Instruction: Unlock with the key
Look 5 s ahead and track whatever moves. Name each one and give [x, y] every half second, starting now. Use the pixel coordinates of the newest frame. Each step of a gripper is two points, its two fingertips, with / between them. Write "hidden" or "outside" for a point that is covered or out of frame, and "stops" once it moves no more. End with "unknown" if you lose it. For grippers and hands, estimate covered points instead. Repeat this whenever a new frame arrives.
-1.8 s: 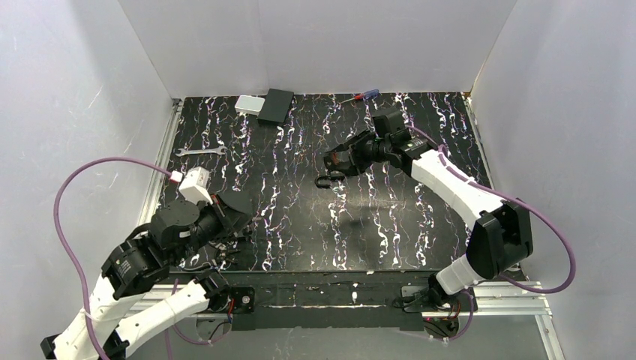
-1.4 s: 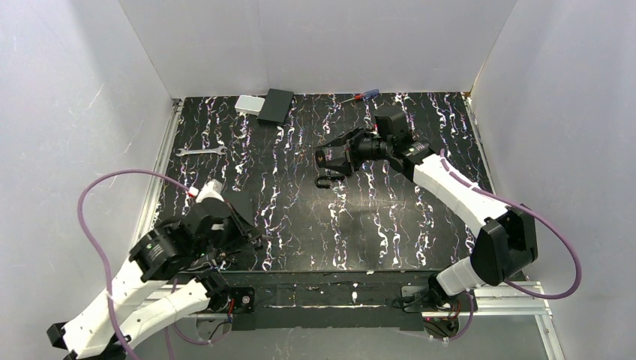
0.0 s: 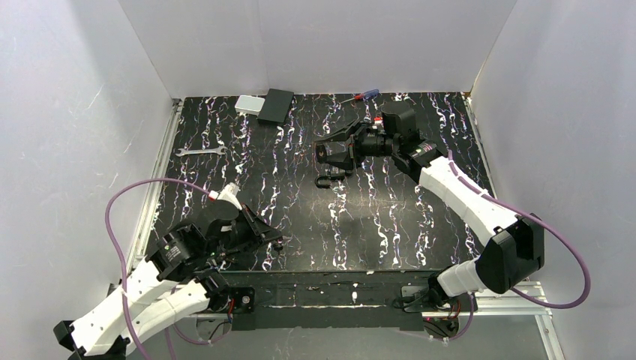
orange padlock: [327, 152] [329, 155] [338, 170] [347, 186] [353, 195] [357, 202] [358, 205] stops
black-headed keys: [278, 244] [275, 236] hidden hidden hidden [327, 206] hidden hidden hidden hidden hidden
robot's left gripper: [281, 234]/[281, 234] [279, 223]/[279, 223] [280, 205]/[280, 205] [296, 199]/[296, 199] [313, 205]/[313, 205] [330, 211]/[330, 211] [336, 215]/[336, 215] [343, 217]/[343, 217] [348, 219]/[348, 219] stops
robot's right gripper: [317, 141]/[319, 158] [318, 144]/[320, 161] [326, 161]/[331, 177] [336, 185]/[345, 199] [344, 199]/[354, 213] [345, 206]/[356, 219] [345, 215]/[357, 227] stops

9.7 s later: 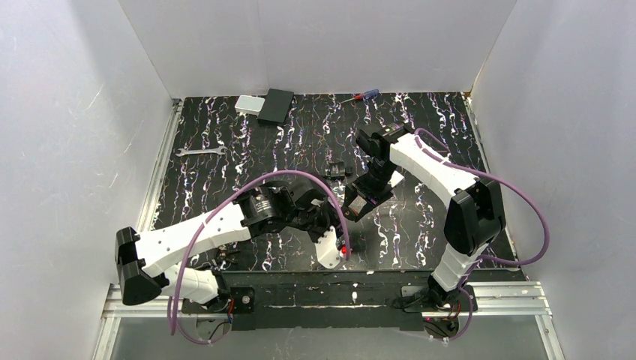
orange padlock: [357, 206] [357, 205] [357, 204] [358, 203] [358, 203] [356, 202] [354, 199] [353, 199] [352, 197] [349, 195] [348, 193]
robot's right gripper: [345, 210]/[356, 221] [345, 210]/[357, 221] [345, 209]/[356, 220] [346, 208]/[357, 219] [346, 208]/[357, 219] [344, 206]/[355, 216] [341, 203]/[353, 213] [341, 203]/[353, 213] [340, 200]/[352, 210] [336, 197]/[349, 207] [335, 196]/[348, 206]

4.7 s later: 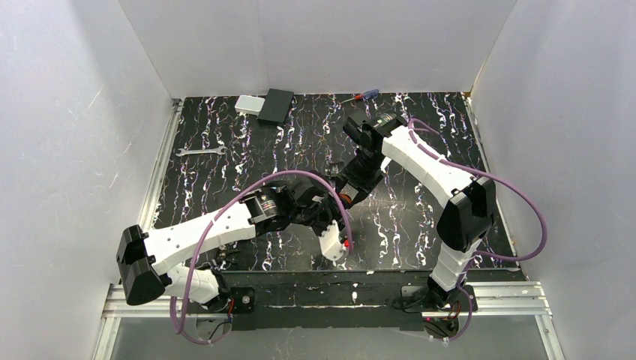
orange padlock: [348, 194] [348, 192] [349, 190] [348, 189] [351, 181] [362, 166] [369, 156] stops
black-headed keys: hidden hidden hidden hidden hidden [350, 179] [358, 169] stops
robot's left gripper: [344, 208]/[344, 208] [346, 205]/[346, 205] [346, 203]/[346, 203] [352, 195]/[336, 221] [326, 176]/[328, 213] [305, 172]/[329, 185] [326, 172]/[338, 173] [339, 167]/[346, 169] [349, 171]/[357, 174] [357, 173]/[361, 174] [358, 168]/[362, 169]
robot's right gripper: [336, 197]/[349, 207] [336, 196]/[348, 206] [336, 194]/[349, 205] [330, 196]/[343, 207] [344, 184]/[356, 196] [355, 161]/[367, 172] [359, 151]/[371, 163] stops

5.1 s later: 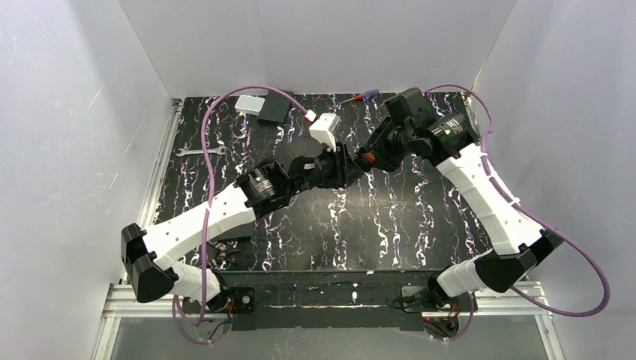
orange padlock: [370, 157] [373, 158] [377, 159] [376, 160] [378, 157] [380, 156] [376, 150] [368, 157] [363, 163] [365, 165] [356, 164]
black-headed keys: [361, 167] [366, 168] [370, 169] [370, 169] [372, 168] [374, 166] hidden hidden hidden hidden hidden
robot's left gripper: [356, 168]/[361, 170] [363, 169]/[363, 169] [367, 172]/[367, 172] [362, 170]/[367, 173] [342, 159]/[367, 171] [349, 146]/[372, 154] [363, 152]/[377, 157] [373, 149]/[378, 150] [359, 168]/[364, 170] stops
robot's right gripper: [358, 152]/[370, 163] [362, 152]/[375, 163] [366, 156]/[379, 167] [365, 156]/[378, 167] [366, 154]/[379, 166] [368, 152]/[381, 163] [369, 148]/[381, 159] [367, 141]/[379, 153] [372, 137]/[391, 157] [360, 148]/[375, 162] [358, 157]/[361, 159]

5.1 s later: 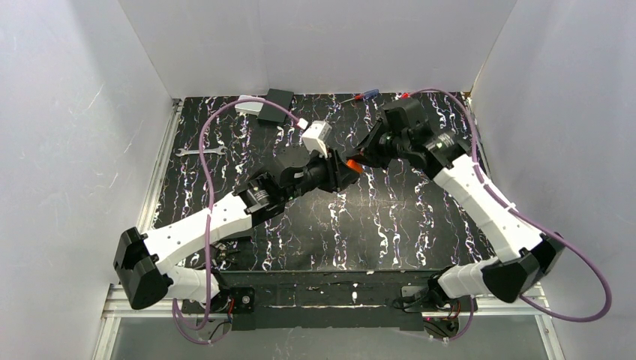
orange padlock: [355, 164] [354, 174] [352, 176] [351, 179] [358, 203] [357, 218] [346, 210] [336, 203] stops
black-headed keys: hidden [345, 197] [342, 200] [344, 201] [354, 223] [357, 236] [349, 229] [341, 222] stops
robot's left gripper: [354, 172]/[358, 173] [355, 181]/[358, 182] [353, 186]/[354, 186] [327, 194]/[334, 187] [286, 193]/[305, 194] [258, 211]/[281, 213] [254, 211]/[279, 214] stops
robot's right gripper: [350, 155]/[351, 156] [343, 158]/[344, 158] [340, 160]/[341, 160] [345, 162]/[346, 162] [354, 194]/[356, 194] [351, 210]/[353, 210] [337, 203]/[339, 203] [324, 194]/[326, 194] [326, 188]/[338, 188] [325, 195]/[332, 195] [324, 203]/[330, 202]

